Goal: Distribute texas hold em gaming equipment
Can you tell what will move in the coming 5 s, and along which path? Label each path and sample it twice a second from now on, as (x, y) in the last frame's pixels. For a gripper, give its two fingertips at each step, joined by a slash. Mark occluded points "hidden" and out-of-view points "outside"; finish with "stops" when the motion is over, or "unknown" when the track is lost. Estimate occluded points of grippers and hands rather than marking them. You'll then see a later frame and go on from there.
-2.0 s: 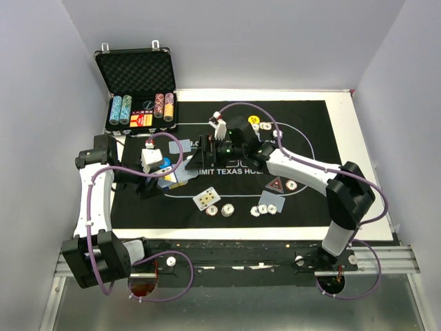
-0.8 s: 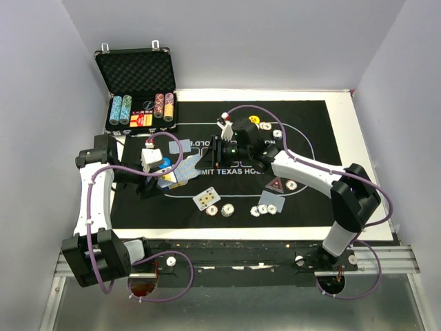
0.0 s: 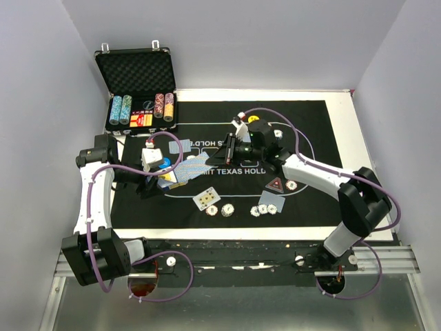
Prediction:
blue-backed playing card: (197, 165) (198, 154) (192, 133) (188, 135) (193, 144) (198, 146) stops
right gripper: (205, 162)/(207, 164) (205, 150)/(206, 152) (199, 130)/(200, 132) (192, 128)/(194, 132) (192, 129)/(197, 138) (199, 124)/(206, 131) (203, 137)/(209, 143) (193, 155)/(199, 160) (185, 165)/(192, 170) (189, 170)/(192, 172) (194, 171)/(195, 173)

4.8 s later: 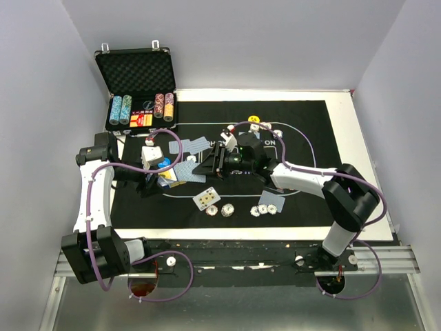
blue-backed playing card: (192, 172) (196, 172) (199, 172) (205, 169) (221, 157) (240, 143) (249, 142) stops
right gripper: (192, 171)/(193, 173) (196, 172)/(198, 174) (200, 171)/(202, 173) (210, 164)/(211, 166) (228, 150)/(229, 152) (246, 137)/(248, 139) (254, 134)/(261, 141) (244, 121)/(252, 132) (193, 162)/(201, 166) (188, 171)/(192, 173) (194, 173)/(196, 175)

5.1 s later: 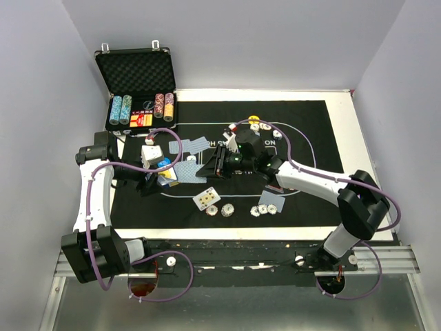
blue-backed playing card: (194, 173) (200, 174) (224, 164) (259, 180) (271, 194) (272, 197) stops
blue-backed court card: (185, 170) (185, 170) (186, 168) (187, 168) (187, 168) (187, 168) (187, 168) (187, 168) (188, 168) (191, 168) (197, 165)
right gripper: (196, 173)/(197, 175) (203, 172)/(205, 174) (228, 163)/(229, 165) (262, 180)/(263, 182) (272, 189)/(281, 196) (272, 169)/(283, 179) (228, 159)/(239, 168) (198, 169)/(205, 174) (188, 173)/(191, 175) (192, 172)/(194, 174) (200, 169)/(202, 171)

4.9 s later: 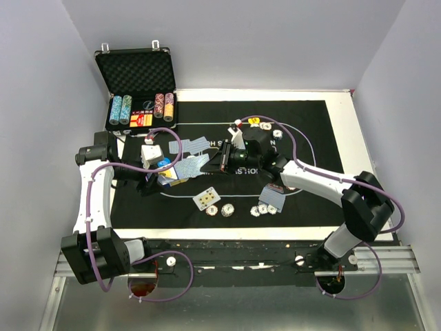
blue-backed court card: (196, 165) (198, 165) (199, 164) (195, 165) (195, 168) (197, 170) (200, 171) (205, 166) (220, 144) hidden hidden
right gripper: (200, 169)/(201, 171) (202, 168)/(203, 170) (202, 167)/(204, 169) (197, 168)/(199, 170) (196, 169)/(198, 172) (200, 175)/(202, 177) (205, 177)/(206, 179) (210, 173)/(211, 175) (223, 152)/(224, 154) (229, 151)/(231, 152) (230, 156)/(232, 157)

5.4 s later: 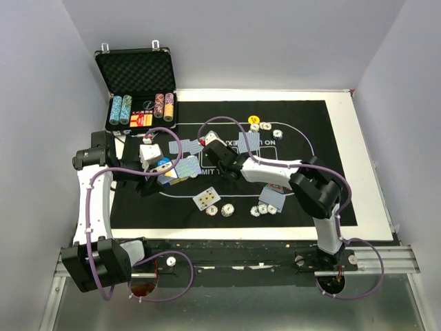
black-pip number card: (206, 199) (206, 199) (206, 199) (206, 199) (197, 201) (185, 204) stops
right gripper: (220, 164)/(223, 165) (217, 171)/(220, 172) (213, 176)/(223, 175) (207, 187)/(218, 196) (199, 197)/(205, 208) (188, 203)/(195, 219) (194, 204)/(201, 221) (189, 180)/(198, 190) (185, 169)/(192, 175) (184, 165)/(188, 168) (189, 166)/(191, 169)

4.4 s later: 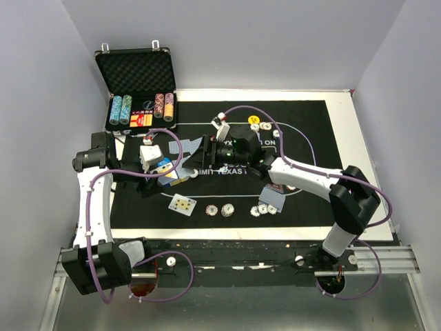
blue-backed red number card: (183, 168) (187, 168) (190, 168) (194, 164) (212, 152) (236, 146) hidden (231, 163) (235, 167) (235, 168) (236, 170)
right gripper: (183, 165)/(187, 168) (188, 166)/(191, 169) (193, 167)/(194, 170) (199, 163)/(200, 165) (217, 151)/(219, 153) (235, 150)/(237, 152) (228, 165)/(230, 166) (224, 169)/(228, 170) (221, 171)/(229, 171) (207, 170)/(215, 172) (194, 168)/(201, 172)

